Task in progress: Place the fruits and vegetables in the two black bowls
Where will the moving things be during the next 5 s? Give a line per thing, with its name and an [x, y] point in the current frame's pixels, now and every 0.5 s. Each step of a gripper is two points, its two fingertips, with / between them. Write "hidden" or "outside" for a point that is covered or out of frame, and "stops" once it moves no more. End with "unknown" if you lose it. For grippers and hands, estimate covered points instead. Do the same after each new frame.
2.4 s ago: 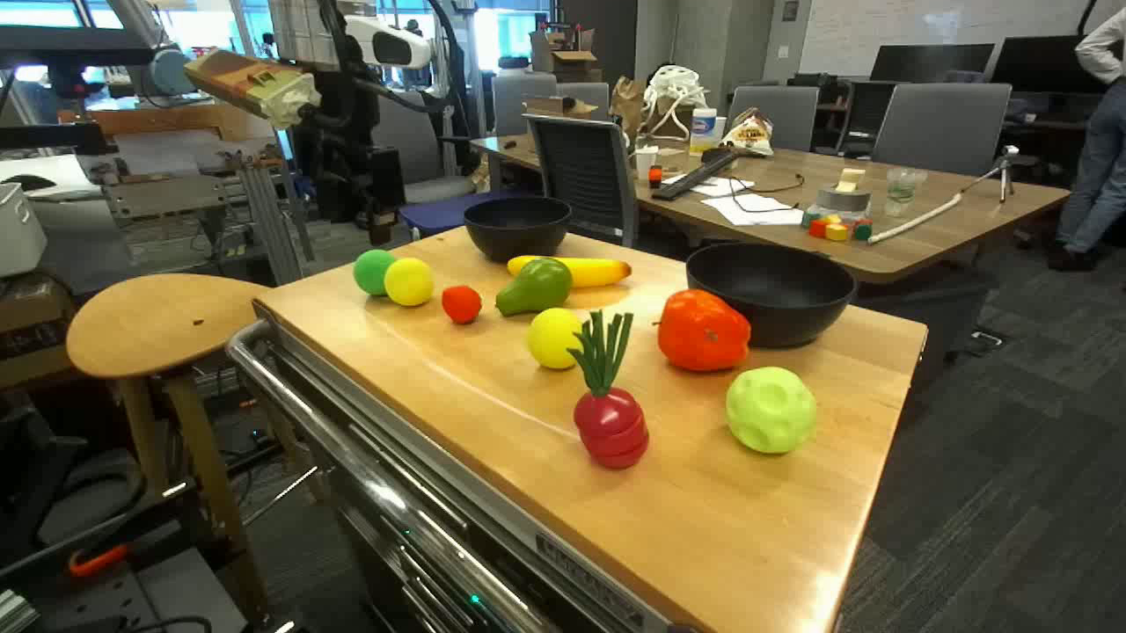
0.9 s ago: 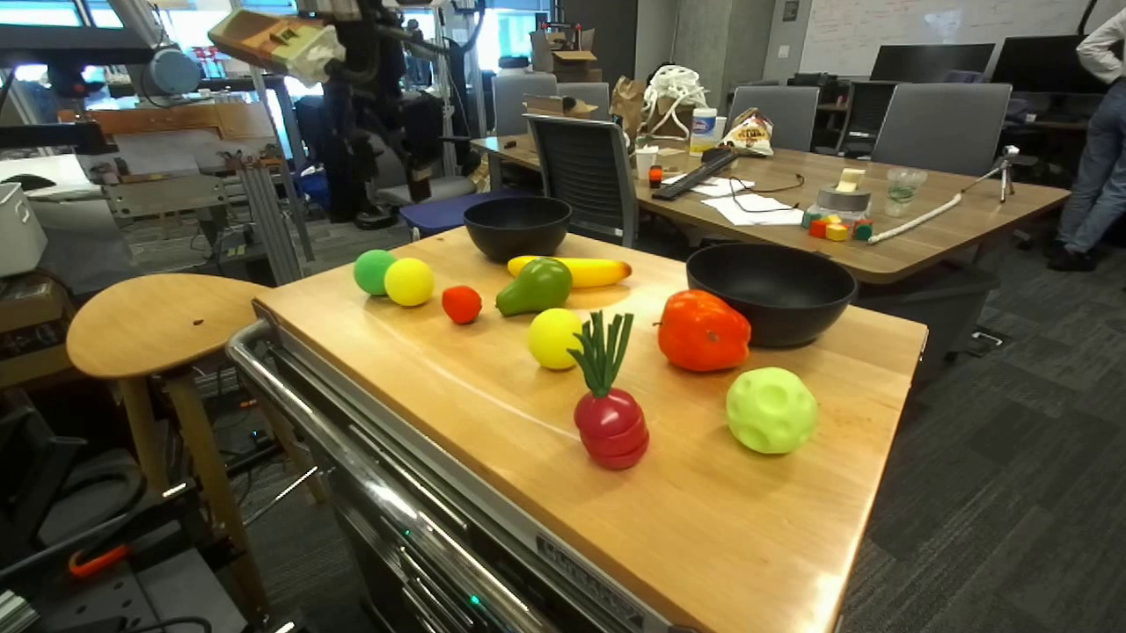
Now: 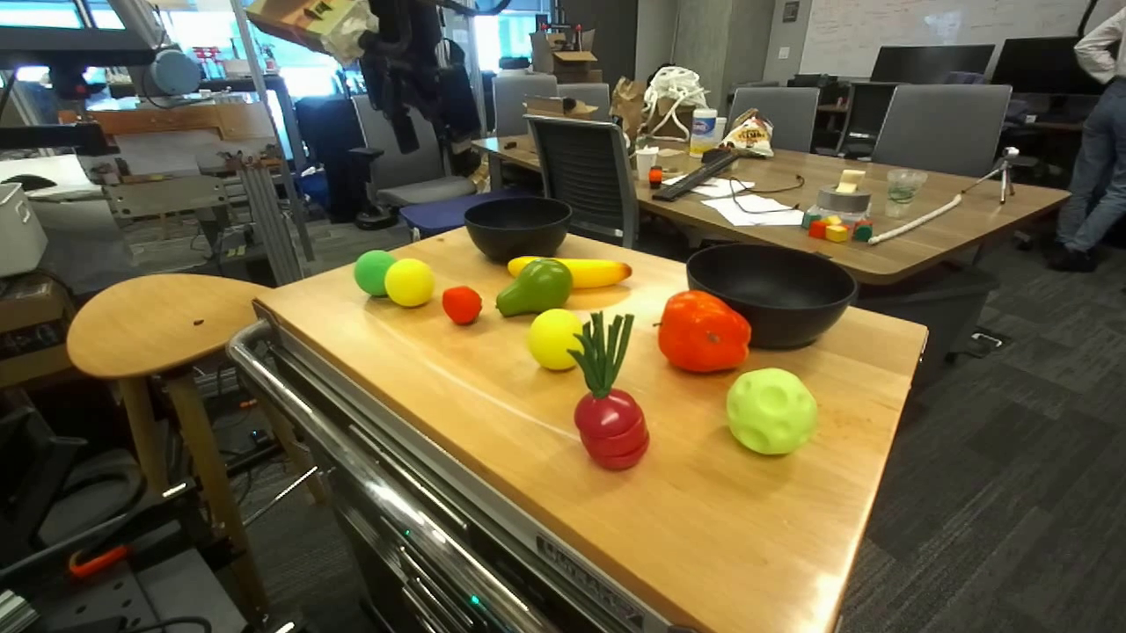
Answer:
green pear: [537, 287] [537, 287] [537, 287] [539, 288] [549, 287] [559, 248] [630, 180] [734, 135] [755, 197] [777, 258] [788, 287]
gripper: [461, 171]/[413, 153] [524, 219]/[483, 199] [530, 238]/[488, 220] [554, 285]/[511, 266] [563, 295]/[532, 281] [564, 285]/[532, 274] [631, 121]/[592, 118] [760, 159]/[711, 152] [772, 229]/[727, 219] [777, 224]/[712, 212] [659, 135]/[602, 124]

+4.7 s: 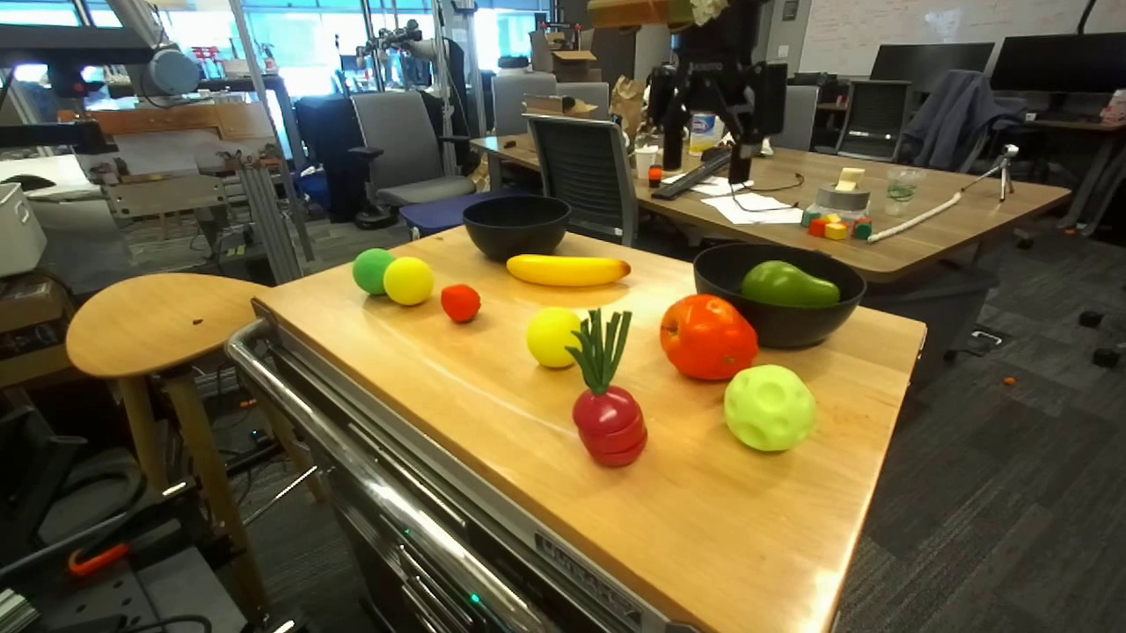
yellow banana: [568, 271] [568, 271] [568, 271] [568, 271] [568, 271] [567, 270] [570, 265] [559, 217] [545, 185] [537, 192] [529, 199]
red-orange bell pepper: [709, 338] [698, 336] [688, 334] stops
gripper: [738, 185]/[675, 173] [637, 129]/[582, 119] [645, 167]/[612, 143] [641, 186]/[610, 161] [611, 266]/[585, 239] [606, 294]/[587, 272] [612, 284]/[603, 274] [615, 240]/[602, 231] [589, 160]/[571, 153] [573, 189]/[557, 182] [568, 202]/[553, 195]

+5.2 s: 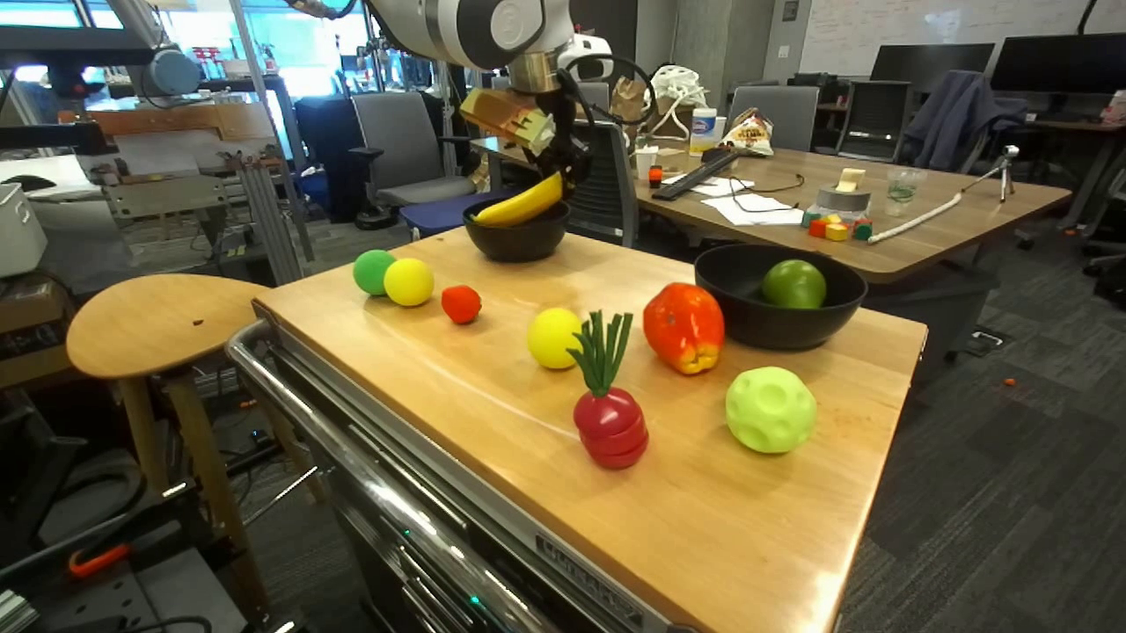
yellow ball: [408, 281] [408, 281] [408, 281] [408, 281] [408, 281] [408, 281] [410, 281] [414, 279] [428, 251] [469, 171] [484, 204]
gripper: [569, 198]/[553, 190] [577, 188]/[537, 172] [564, 157]/[513, 139] [542, 209]/[489, 196] [488, 239]/[431, 237] [468, 258]/[406, 258] [449, 273]/[385, 272] [439, 281]/[402, 279] [448, 255]/[420, 252] [487, 172]/[461, 168] [528, 184]/[498, 178]

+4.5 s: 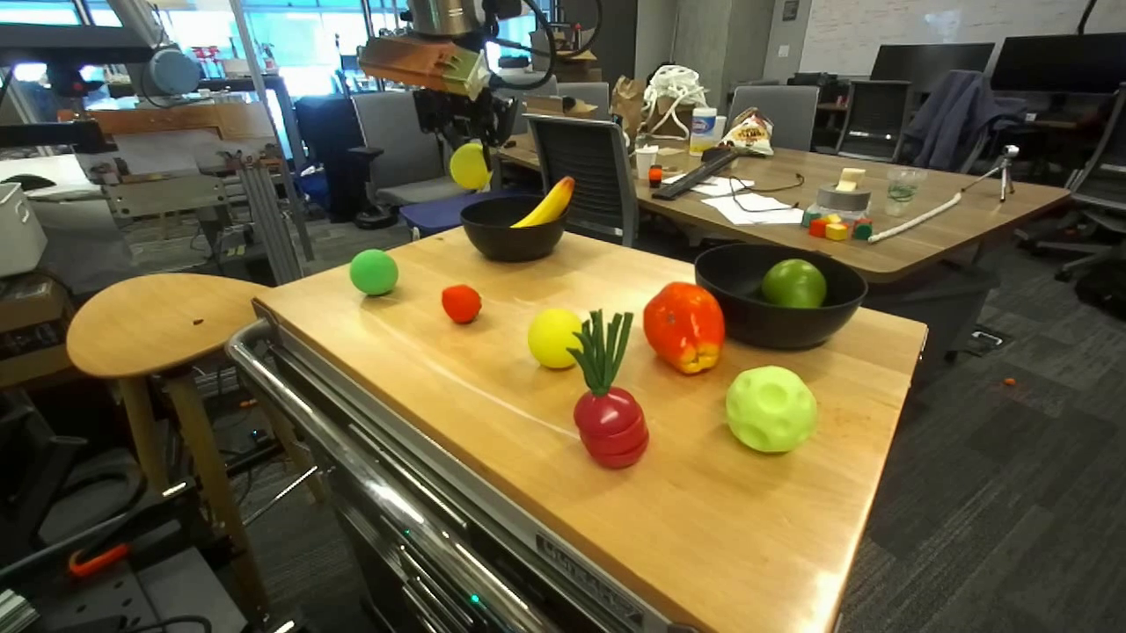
yellow ball: [472, 165] [485, 206] [494, 219] [500, 222] [505, 223] stops
small green ball: [373, 273] [373, 273] [373, 273] [373, 273] [373, 273] [392, 254] [425, 223] [471, 178] [521, 197] [522, 225] [523, 227]
gripper: [491, 169]/[465, 164] [530, 187]/[498, 181] [496, 199]/[442, 192] [430, 227]/[367, 219] [407, 257]/[343, 246] [400, 277]/[360, 268] [438, 251]/[407, 240] [489, 183]/[461, 168] [536, 199]/[509, 188] [556, 194]/[506, 182] [521, 208]/[462, 198]

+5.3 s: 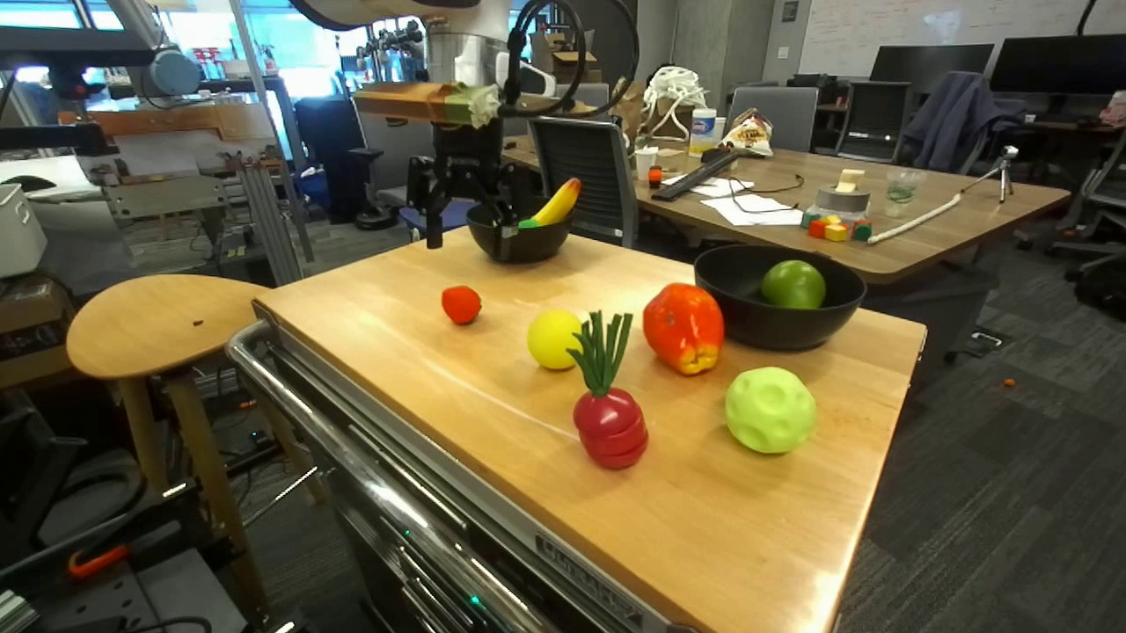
small red strawberry: [461, 304] [461, 304] [461, 300] [460, 264] [469, 163] [502, 168] [490, 223] stops
gripper: [500, 257]/[439, 249] [495, 281]/[434, 271] [488, 304]/[434, 293] [482, 274]/[451, 266] [489, 164]/[461, 150] [521, 169]/[494, 155] [522, 177]/[474, 150] [617, 164]/[560, 148] [671, 183]/[613, 165] [666, 246]/[609, 224] [686, 267]/[630, 248]

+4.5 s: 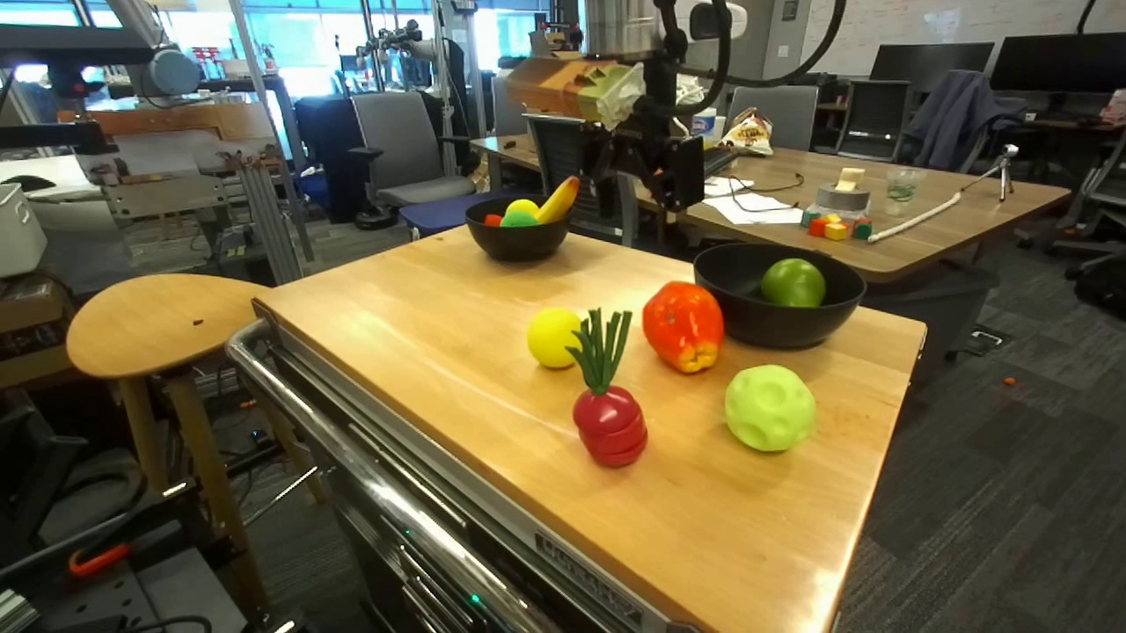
red-orange bell pepper: [683, 327] [683, 327] [681, 319] [679, 306] [676, 293] [706, 206] [733, 202] [738, 259] [740, 270] [742, 281] [742, 287]
gripper: [666, 243]/[608, 222] [686, 265]/[629, 246] [688, 311]/[639, 287] [705, 339]/[659, 312] [697, 330]/[656, 308] [738, 182]/[682, 174] [756, 219]/[703, 203] [766, 266]/[709, 240] [721, 199]/[659, 184] [594, 233]/[533, 215] [587, 260]/[524, 243]

